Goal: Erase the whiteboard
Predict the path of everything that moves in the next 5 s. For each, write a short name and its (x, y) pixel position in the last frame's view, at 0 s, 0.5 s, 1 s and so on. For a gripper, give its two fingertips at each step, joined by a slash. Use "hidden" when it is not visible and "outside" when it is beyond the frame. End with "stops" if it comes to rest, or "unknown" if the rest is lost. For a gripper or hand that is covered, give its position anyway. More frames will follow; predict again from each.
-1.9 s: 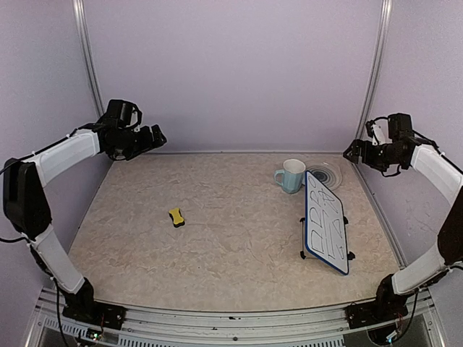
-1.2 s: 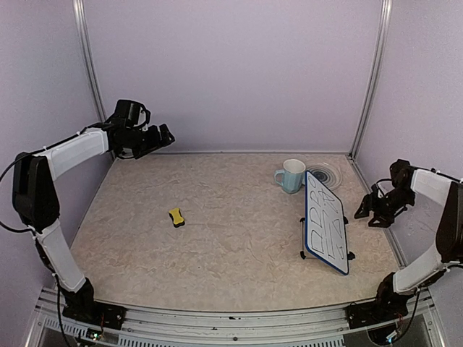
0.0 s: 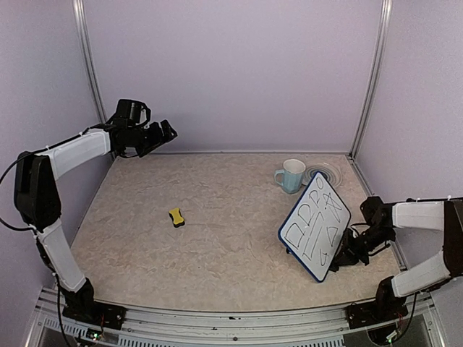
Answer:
blue-framed whiteboard: (316, 226) (313, 226) (313, 226) (307, 223) (300, 220) (294, 217) (289, 215) (289, 215) (289, 215) (289, 216) (281, 222)
robot's left gripper: (155, 146)/(176, 134) (157, 146)/(177, 134) (158, 144)/(179, 132) (158, 144)/(179, 132) (158, 144)/(178, 132) (155, 158)/(176, 146) (154, 167)/(174, 157) (189, 214)/(208, 215) (240, 236)/(251, 242) (246, 238)/(253, 242) (235, 236)/(238, 238)
robot's right gripper: (333, 263)/(333, 263) (332, 255)/(339, 258) (324, 267)/(334, 267) (322, 267)/(331, 267) (297, 269)/(305, 267) (258, 257)/(269, 253) (222, 238)/(234, 230) (244, 178)/(256, 175) (288, 145)/(299, 147) (300, 147)/(311, 150) (300, 151)/(311, 154)

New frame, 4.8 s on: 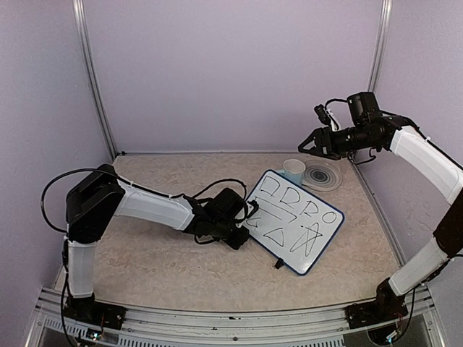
blue-framed whiteboard: (289, 220) (265, 224) (260, 225) (260, 225) (260, 225) (256, 225) (252, 225) (252, 225) (251, 225) (251, 225) (247, 224)
yellow and black eraser: hidden (176, 218) (176, 218) (176, 218) (176, 218) (176, 218) (176, 218) (176, 217) (183, 210) (219, 174) (238, 182)
robot's left gripper: (242, 236)/(246, 238) (216, 231)/(219, 233) (192, 202)/(212, 215) (152, 200)/(176, 194) (155, 211)/(176, 204) (159, 216)/(175, 211) (169, 211)/(184, 207) (171, 215)/(179, 213) (178, 209)/(184, 208) (221, 167)/(225, 167) (240, 181)/(245, 181)
robot's right gripper: (300, 149)/(311, 152) (301, 168)/(311, 171) (300, 177)/(310, 182) (285, 185)/(294, 190) (278, 197)/(283, 200) (277, 200)/(278, 201) (274, 201)/(275, 202) (274, 202)/(275, 202) (273, 202)/(274, 202) (270, 204)/(273, 205) (267, 202)/(268, 203)

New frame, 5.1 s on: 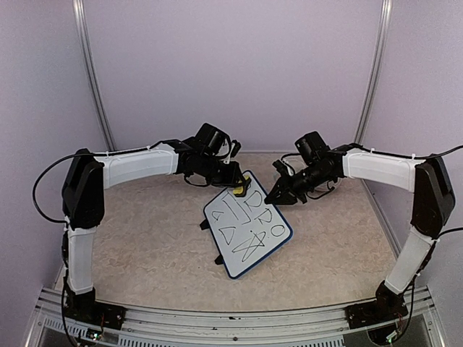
yellow and black eraser: (242, 186) (233, 184) (234, 185) (231, 188) (231, 192) (245, 194) (233, 191) (242, 187) (244, 194) (231, 187) (234, 199)
robot's left gripper: (240, 183)/(244, 183) (231, 181)/(236, 181) (237, 182)/(241, 182) (238, 182)/(242, 182) (227, 189)/(231, 189) (243, 191)/(247, 191) (231, 189)/(235, 189) (240, 185)/(244, 185) (246, 188)/(250, 189) (224, 187)/(227, 187) (237, 195)/(241, 196)

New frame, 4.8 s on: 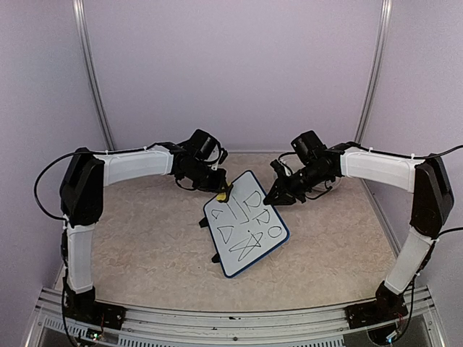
yellow and black eraser: (225, 192) (252, 212) (253, 206) (255, 200) (249, 209) (238, 196) (247, 214) (254, 219) (256, 216) (268, 217) (260, 218)
robot's left gripper: (224, 190)/(228, 190) (251, 208)/(254, 210) (241, 193)/(244, 194) (253, 197)/(256, 199) (247, 207)/(250, 209) (239, 192)/(242, 193) (244, 210)/(247, 212) (256, 218)/(259, 220) (251, 211)/(255, 213) (273, 215)/(276, 218) (251, 212)/(254, 214)

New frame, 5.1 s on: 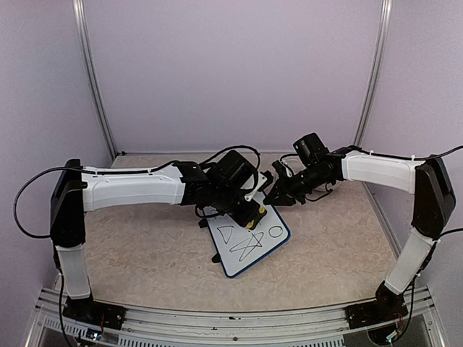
yellow and black eraser: (256, 218) (274, 237) (263, 229) (258, 228) (249, 232) (259, 249) (253, 258) (227, 245) (248, 249) (233, 213) (232, 204)
robot's left gripper: (255, 215)/(258, 218) (274, 234)/(276, 237) (265, 227)/(268, 230) (256, 224)/(259, 227) (254, 237)/(256, 240) (246, 235)/(249, 237) (250, 251)/(253, 254) (223, 239)/(226, 242) (247, 247)/(250, 250) (230, 207)/(233, 208) (239, 212)/(242, 213)

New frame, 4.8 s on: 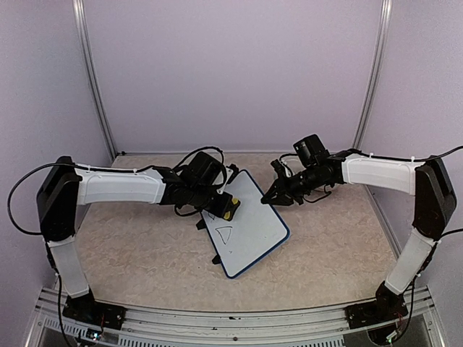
yellow and black eraser: (231, 208) (233, 200) (220, 201) (219, 203) (229, 209) (221, 211) (210, 209) (217, 212) (212, 210) (212, 217) (224, 232)
robot's left gripper: (230, 207)/(233, 208) (231, 197)/(234, 198) (205, 197)/(208, 197) (228, 199)/(231, 200) (214, 216)/(217, 216) (239, 202)/(242, 202) (206, 207)/(209, 207) (216, 212)/(219, 212) (206, 205)/(208, 204) (208, 211)/(211, 210) (219, 232)/(221, 232)

